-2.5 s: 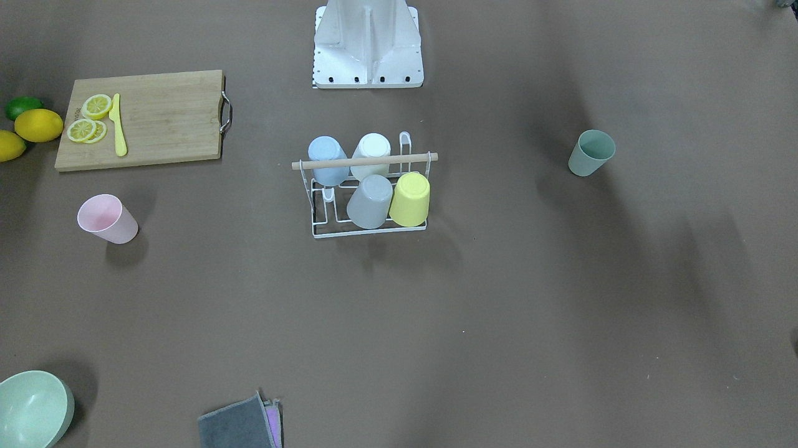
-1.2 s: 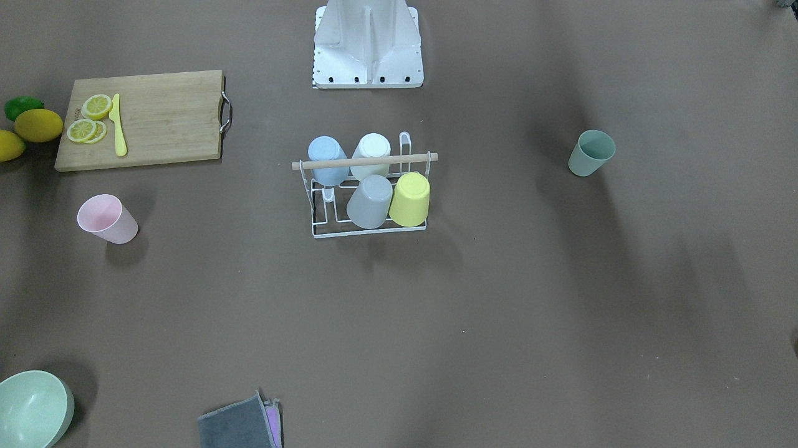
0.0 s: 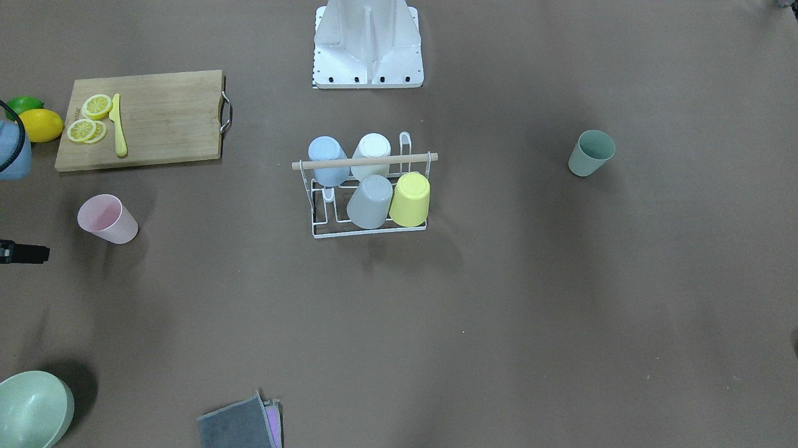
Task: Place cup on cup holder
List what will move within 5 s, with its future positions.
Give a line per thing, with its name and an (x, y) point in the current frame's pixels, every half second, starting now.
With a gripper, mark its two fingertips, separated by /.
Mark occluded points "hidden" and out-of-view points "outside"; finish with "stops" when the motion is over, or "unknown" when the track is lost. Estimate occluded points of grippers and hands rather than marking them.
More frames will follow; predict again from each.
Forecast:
pink cup: (108, 219) (108, 219) (108, 219) (108, 219) (108, 219) hidden hidden hidden hidden hidden (125, 229)
robot's left gripper: outside outside outside/(795, 180) (759, 177)/(714, 193) (707, 174)/(663, 184) (666, 172)/(624, 179) (638, 182)/(598, 186) (624, 181)/(584, 185) (614, 174)/(575, 178) (615, 165)/(576, 169) (613, 159)/(575, 164)
robot's right gripper: (60, 254)/(5, 252) (98, 249)/(46, 256) (117, 252)/(68, 258) (123, 248)/(75, 252) (130, 239)/(82, 242) (135, 232)/(88, 234) (136, 225)/(90, 228) (136, 223)/(97, 225) (135, 222)/(102, 223) (123, 231)/(91, 236) (152, 232)/(130, 244)

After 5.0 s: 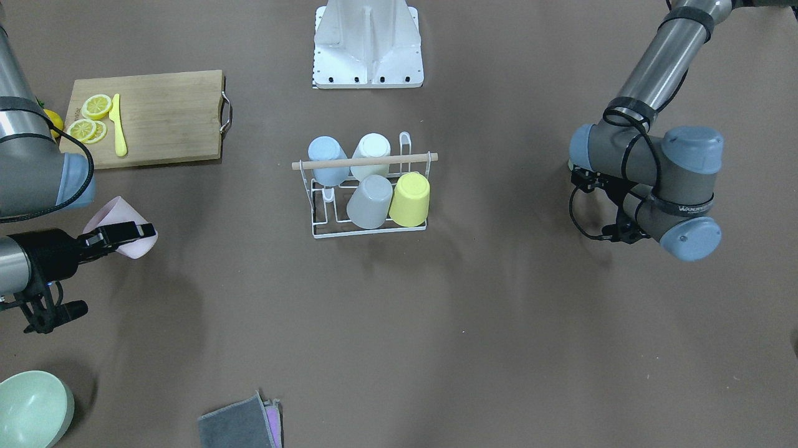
pink cup: (121, 229) (144, 228) (136, 229) (151, 223) (186, 210) (219, 192) (255, 182) (291, 172) (307, 171) (318, 171) (327, 179)
green cup: hidden hidden hidden hidden (678, 194) (702, 214) (731, 229) (759, 244) (672, 209) (564, 165) (481, 135)
robot's left gripper: (614, 159)/(576, 164) (606, 156)/(570, 160) (599, 150)/(570, 153) (609, 156)/(582, 161) (654, 183)/(626, 187) (706, 233)/(678, 234) (771, 270)/(741, 263) (786, 281)/(748, 256) (709, 238)/(670, 188) (574, 171)/(538, 117) (482, 164)/(448, 120)
robot's right gripper: (147, 232)/(124, 244) (172, 226)/(162, 242) (146, 226)/(157, 251) (127, 215)/(148, 259) (190, 188)/(201, 236) (215, 150)/(220, 191) (259, 127)/(265, 161) (292, 138)/(298, 171) (305, 147)/(310, 178) (319, 143)/(326, 174) (329, 144)/(336, 174)

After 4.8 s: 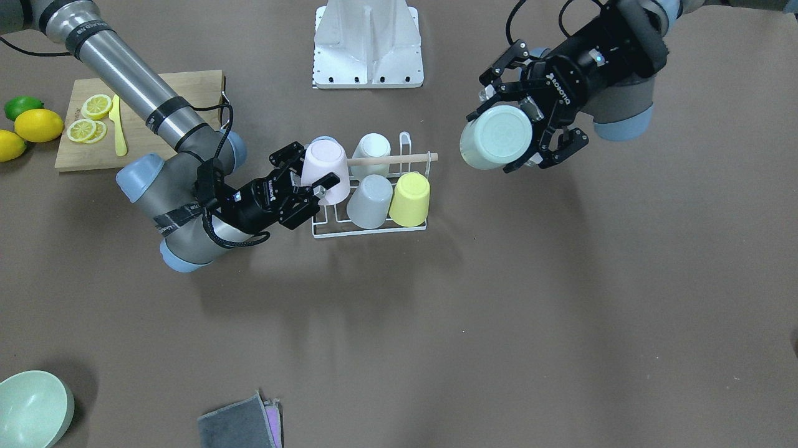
pink cup: (325, 172) (329, 192) (332, 205) stops
green cup: (496, 137) (456, 131) (427, 123) (419, 116) (419, 118) (418, 122) (417, 129) (413, 128) (410, 136) (408, 146) (407, 149)
robot's left gripper: (506, 169)/(472, 122) (455, 158)/(424, 120) (432, 146)/(404, 112) (426, 132)/(398, 100) (425, 137)/(398, 108) (425, 147)/(398, 120) (424, 149)/(397, 122) (420, 147)/(393, 120) (426, 140)/(389, 106) (436, 126)/(395, 88) (478, 116)/(420, 80)
robot's right gripper: (327, 144)/(334, 175) (328, 144)/(335, 176) (311, 148)/(319, 192) (270, 156)/(278, 206) (232, 168)/(249, 227) (192, 191)/(219, 253) (162, 228)/(183, 267) (154, 219)/(160, 229) (179, 196)/(162, 191) (172, 171)/(140, 170) (107, 183)/(63, 199)

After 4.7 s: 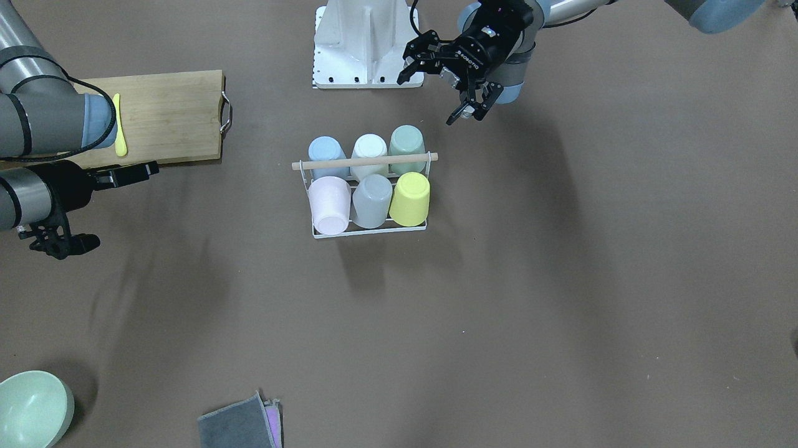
robot's left gripper: (446, 120)/(399, 83) (509, 120)/(442, 86) (684, 172)/(583, 156) outside outside outside outside outside outside outside outside
robot's right gripper: (154, 168)/(118, 172) (90, 195)/(43, 216) (86, 211)/(42, 241) (70, 210)/(26, 240) (1, 203)/outside outside outside outside outside stops

